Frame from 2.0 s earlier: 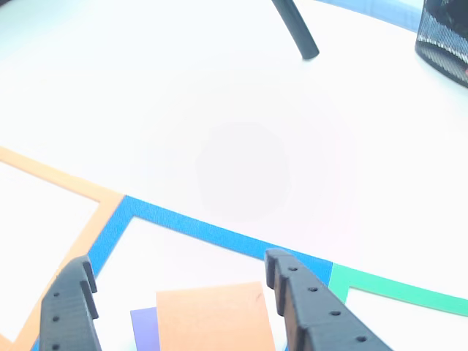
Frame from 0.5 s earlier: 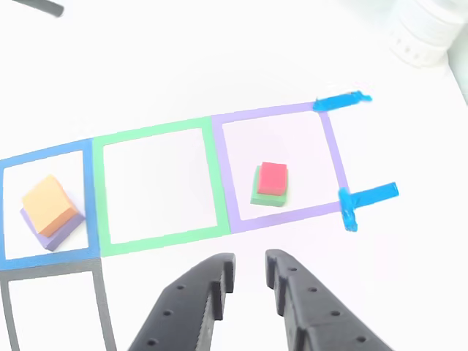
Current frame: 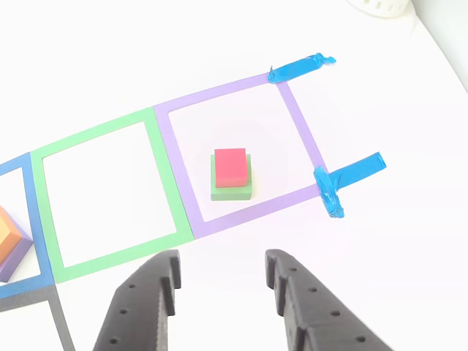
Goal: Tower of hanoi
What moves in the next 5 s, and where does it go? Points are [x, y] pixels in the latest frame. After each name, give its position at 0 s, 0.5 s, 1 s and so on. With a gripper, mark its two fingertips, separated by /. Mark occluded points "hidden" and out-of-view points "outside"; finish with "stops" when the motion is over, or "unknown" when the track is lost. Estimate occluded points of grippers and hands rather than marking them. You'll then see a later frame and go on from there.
small red cube: [230, 167] [230, 245] [203, 280] [200, 288] [210, 281] [218, 275] [224, 271] [229, 266] stops
green block: [231, 178] [230, 256] [206, 294] [204, 306] [213, 304] [220, 302] [227, 299] [233, 297] [246, 279] [276, 236] [311, 189]
black two-finger gripper: [173, 251]/[272, 250] [116, 253]/[272, 250] [106, 253]/[272, 250] [102, 254]/[272, 250] [100, 254]/[272, 250] [112, 254]/[272, 250] [146, 253]/[273, 250] [179, 251]/[273, 250] [186, 251]/[273, 250] stops

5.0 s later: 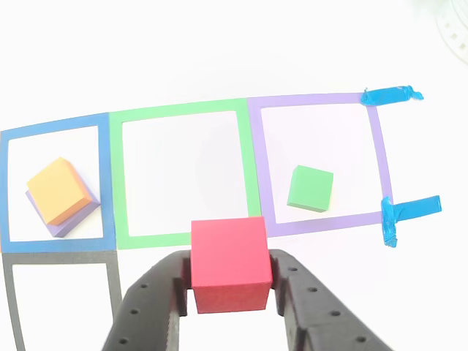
small red cube: [230, 265] [230, 265] [230, 265] [230, 265] [229, 266] [225, 267] [218, 273] [202, 286] [191, 193] [118, 151] [91, 179]
green block: [311, 189] [337, 171] [387, 205] [441, 230] [464, 250] [466, 258] [450, 267] [398, 278] [326, 187] [228, 118] [216, 137]
black two-finger gripper: [186, 251]/[273, 250] [186, 251]/[273, 250] [186, 251]/[273, 250] [186, 251]/[273, 250] [171, 251]/[273, 250] [134, 252]/[273, 250] [133, 253]/[272, 250] [202, 252]/[272, 250] [226, 254]/[272, 250] [229, 254]/[272, 250] [196, 254]/[272, 250]

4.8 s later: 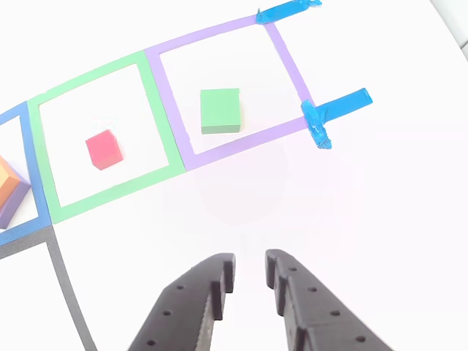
small red cube: [105, 150] [63, 237] hidden hidden hidden hidden hidden hidden hidden [90, 282] [195, 183]
green block: [220, 111] [207, 188] [185, 239] [158, 278] [164, 276] [175, 274] [198, 271] [217, 264] stops
black two-finger gripper: [229, 254]/[272, 250] [129, 254]/[272, 250] [82, 257]/[272, 250] [61, 261]/[272, 250] [61, 261]/[272, 250] [75, 258]/[272, 250] [120, 254]/[273, 250] [154, 251]/[275, 250] stops

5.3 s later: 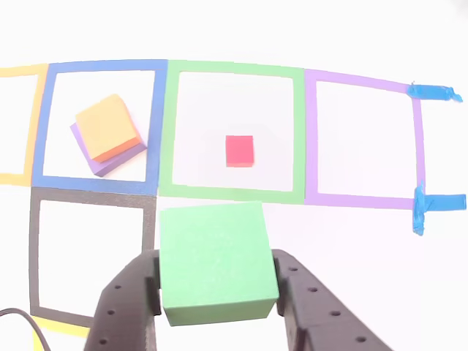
small red cube: [240, 151] [327, 223] [382, 317] [400, 350] hidden hidden [419, 350] [418, 350] hidden hidden [243, 200]
green block: [218, 264] [218, 264] [218, 264] [218, 264] [218, 264] [218, 264] [215, 266] [205, 274] [201, 303] [226, 321] [136, 194]
black two-finger gripper: [155, 251]/[276, 250] [155, 251]/[276, 250] [155, 251]/[276, 250] [155, 251]/[276, 250] [155, 251]/[276, 250] [155, 251]/[276, 250] [144, 251]/[274, 250] [114, 253]/[272, 250] [96, 256]/[272, 250] [175, 251]/[272, 250] [221, 254]/[272, 250]

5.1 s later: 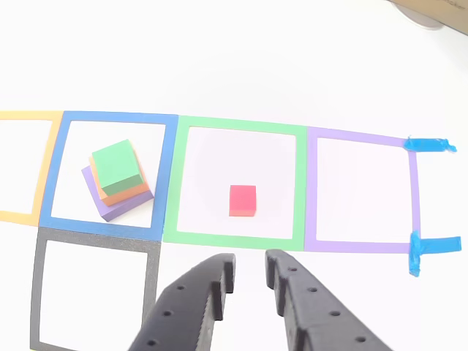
small red cube: [243, 200] [196, 220] [152, 248] [147, 298] [167, 306] [170, 286] [178, 275] [200, 269] [225, 267] [230, 266] [230, 266]
green block: [118, 168] [52, 198] [0, 222] hidden hidden hidden hidden hidden hidden hidden [0, 289]
black two-finger gripper: [230, 254]/[272, 250] [165, 254]/[272, 250] [107, 254]/[272, 250] [85, 257]/[272, 250] [80, 257]/[272, 250] [80, 257]/[272, 250] [80, 257]/[272, 250] [117, 253]/[272, 250] [174, 251]/[273, 250] [186, 251]/[273, 250] [186, 251]/[273, 250]

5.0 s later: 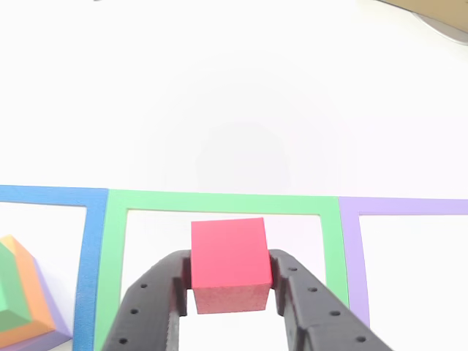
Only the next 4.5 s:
small red cube: [230, 266] [230, 266] [230, 266] [230, 266] [230, 266] [230, 266] [230, 265] [229, 272] [227, 278] [226, 282]
green block: [0, 289] [128, 164] [166, 203] [205, 242] [234, 275] [226, 286] [218, 298] stops
black two-finger gripper: [186, 251]/[273, 250] [186, 251]/[273, 250] [186, 251]/[273, 250] [186, 251]/[273, 250] [186, 251]/[273, 250] [186, 251]/[273, 250] [186, 251]/[273, 250] [152, 252]/[273, 250] [118, 254]/[272, 250] [97, 254]/[272, 250]

